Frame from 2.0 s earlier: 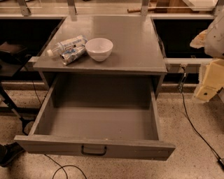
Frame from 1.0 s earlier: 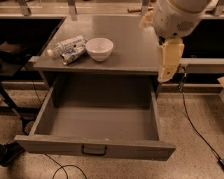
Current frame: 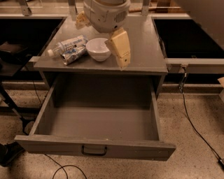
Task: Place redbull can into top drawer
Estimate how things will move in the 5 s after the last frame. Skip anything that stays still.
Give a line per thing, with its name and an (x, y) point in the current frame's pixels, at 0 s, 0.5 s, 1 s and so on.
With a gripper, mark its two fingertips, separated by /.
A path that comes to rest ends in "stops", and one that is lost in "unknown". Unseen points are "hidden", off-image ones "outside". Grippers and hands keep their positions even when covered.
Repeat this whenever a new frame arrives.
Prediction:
robot gripper with yellow fingers: (77, 28)/(123, 69) (70, 28)/(114, 67) (59, 33)/(101, 65) (52, 39)/(90, 65) (52, 44)/(84, 68) (53, 46)/(83, 70) (54, 49)/(81, 72) (55, 51)/(81, 72) (56, 53)/(81, 72) (57, 54)/(81, 71) (58, 55)/(79, 70)

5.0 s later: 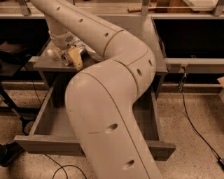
blue and silver Red Bull can: (74, 55) (74, 55) (74, 55) (74, 55) (75, 56) (74, 55) (73, 53) (75, 57) (78, 62) (78, 69) (83, 81)
robot gripper with yellow fingers: (58, 55)/(79, 70) (57, 54)/(78, 67) (58, 54)/(78, 66) (61, 54)/(80, 66) (63, 56)/(79, 65) (62, 55)/(76, 63) (60, 53)/(75, 62) (61, 57)/(77, 66) (65, 62)/(81, 71) (66, 71)/(83, 79) (72, 86)/(89, 92)

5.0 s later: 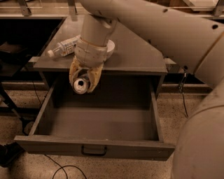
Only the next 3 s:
blue and silver Red Bull can: (83, 81) (95, 95) (104, 107) (110, 111) (114, 112) (118, 111) (122, 110)
robot gripper with yellow fingers: (72, 86)/(89, 92) (85, 99)/(102, 106) (95, 110)/(111, 117) (100, 114)/(116, 122) (100, 113)/(122, 124) (97, 108)/(128, 125) (94, 104)/(135, 126)

